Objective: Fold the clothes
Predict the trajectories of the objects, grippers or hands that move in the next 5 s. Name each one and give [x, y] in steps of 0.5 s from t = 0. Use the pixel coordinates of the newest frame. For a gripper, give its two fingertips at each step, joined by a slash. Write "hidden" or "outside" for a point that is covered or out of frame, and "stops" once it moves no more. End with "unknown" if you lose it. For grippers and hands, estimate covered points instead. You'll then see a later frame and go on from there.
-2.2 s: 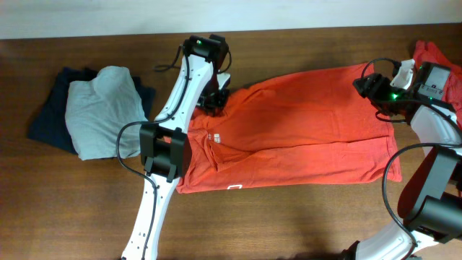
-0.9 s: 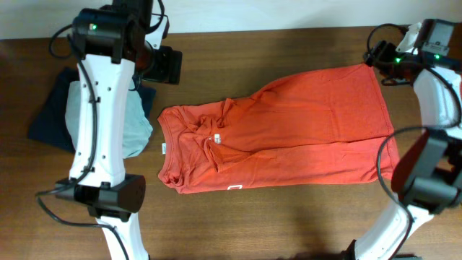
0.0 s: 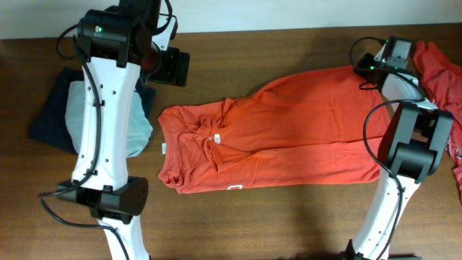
robot's left gripper: [146, 72]/[182, 77] [146, 72]/[182, 78] [166, 111]/[195, 118] [195, 108]/[214, 123] [211, 95]/[227, 110] [226, 101]/[236, 111] [232, 110]/[234, 112] [228, 102]/[229, 102] [225, 101]/[226, 102] [222, 90]/[237, 104] [229, 93]/[234, 98]
robot's right gripper: [358, 64]/[365, 69] [374, 72]/[375, 72] [386, 68]/[386, 68] [381, 68]/[382, 68] [381, 68]/[381, 68] [381, 68]/[381, 68] [381, 68]/[381, 68] [381, 68]/[381, 69] [380, 69]/[381, 69] [380, 71]/[380, 71] [379, 73]/[379, 73]

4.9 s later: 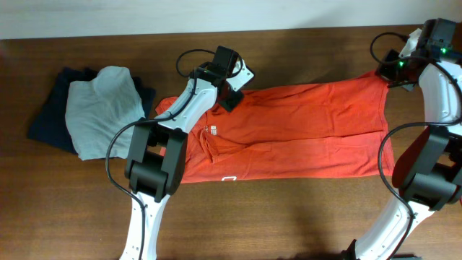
orange-red T-shirt: [287, 131] [287, 131] [287, 131] [287, 131] [286, 131] [284, 131] [276, 135] [269, 143] stops
robot's left gripper: [228, 92]/[235, 99] [223, 95]/[235, 107] [224, 83]/[237, 92] [228, 89]/[236, 94] [231, 94]/[233, 95] [229, 90]/[229, 91] [221, 110]/[221, 111] [208, 123]/[208, 123] [199, 121]/[201, 122] [198, 120]/[201, 121] [152, 81]/[162, 84]
robot's right gripper: [379, 73]/[379, 73] [379, 73]/[379, 73] [379, 73]/[379, 73] [379, 73]/[379, 74] [379, 73]/[379, 74] [378, 75]/[378, 76] [381, 99]/[381, 99] [398, 119]/[398, 119] [397, 121]/[402, 123] [384, 113]/[391, 117] [370, 87]/[377, 93]

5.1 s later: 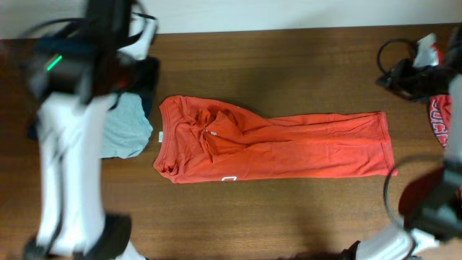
robot's left gripper: [134, 77]/[146, 79] [151, 116]/[159, 117] [158, 114]/[190, 118] [174, 112]/[202, 116] [197, 117]/[216, 119] [221, 142]/[221, 142] [211, 150]/[215, 150] [180, 125]/[200, 126] [194, 122]/[207, 121] [181, 116]/[200, 112] [192, 120]/[205, 117]
robot's right gripper: [378, 79]/[386, 85] [368, 84]/[392, 91] [371, 83]/[391, 95] [358, 89]/[373, 105] [352, 93]/[367, 109] stops

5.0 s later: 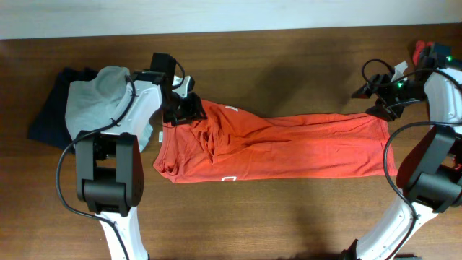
robot's left gripper: [192, 120]/[205, 117] [199, 116]/[216, 113] [194, 138]/[194, 138] [168, 148]/[182, 148] [176, 128]/[192, 129] [196, 118]/[196, 118] [183, 158]/[183, 158] [189, 111]/[192, 111] [194, 154]/[194, 154] [167, 123]/[170, 123] [175, 118]/[180, 118]
robot's right gripper: [352, 96]/[366, 111] [352, 96]/[366, 111] [352, 97]/[365, 112] [352, 96]/[365, 111] [352, 96]/[366, 111] [352, 96]/[366, 111] [352, 97]/[365, 112] [352, 97]/[365, 112] [352, 97]/[365, 112] [352, 97]/[365, 112] [362, 103]/[386, 120]

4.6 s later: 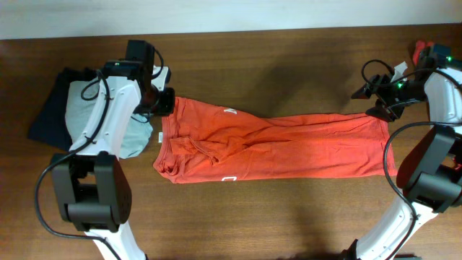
orange-red T-shirt: [266, 143] [266, 143] [266, 143] [266, 143] [272, 142] [279, 142] [284, 141] [280, 140] [266, 142] stops
robot's left gripper: [163, 112]/[170, 112] [175, 119]/[180, 119] [176, 127]/[180, 126] [173, 101]/[179, 101] [167, 76]/[174, 76] [166, 76]/[173, 76] [154, 68]/[165, 68] [133, 56]/[149, 57] stops
robot's right gripper: [352, 97]/[365, 112] [373, 105]/[398, 123] [389, 122]/[407, 138] [374, 129]/[385, 139] [371, 133]/[383, 145] [372, 145]/[372, 145] [408, 119]/[408, 119] [347, 98]/[347, 98] [286, 128]/[300, 126] [311, 112]/[323, 113] [312, 119]/[312, 119]

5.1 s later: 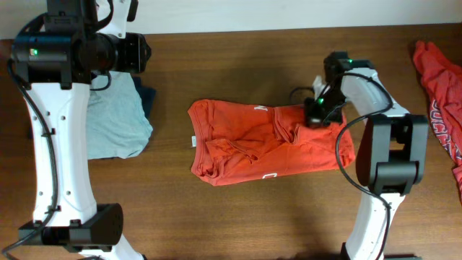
orange-red T-shirt: [266, 142] [266, 142] [266, 142] [266, 142] [266, 142] [266, 142] [266, 142] [262, 142] [258, 143] stops
robot's left gripper: [131, 53]/[147, 54] [129, 53]/[146, 54] [126, 51]/[145, 53] [126, 51]/[145, 53] [126, 51]/[145, 53] [126, 51]/[145, 53] [126, 53]/[145, 54] [126, 54]/[145, 56] [126, 54]/[145, 56] [125, 53]/[147, 55] [173, 57]/[192, 62]
robot's right gripper: [308, 127]/[308, 127] [286, 142]/[287, 142] [329, 131]/[329, 132] [304, 166]/[304, 166] [297, 139]/[312, 145] [296, 139]/[312, 148] [299, 138]/[312, 145] [291, 146]/[291, 146] [261, 154]/[268, 158] [288, 135]/[291, 136] [324, 155]/[328, 157]

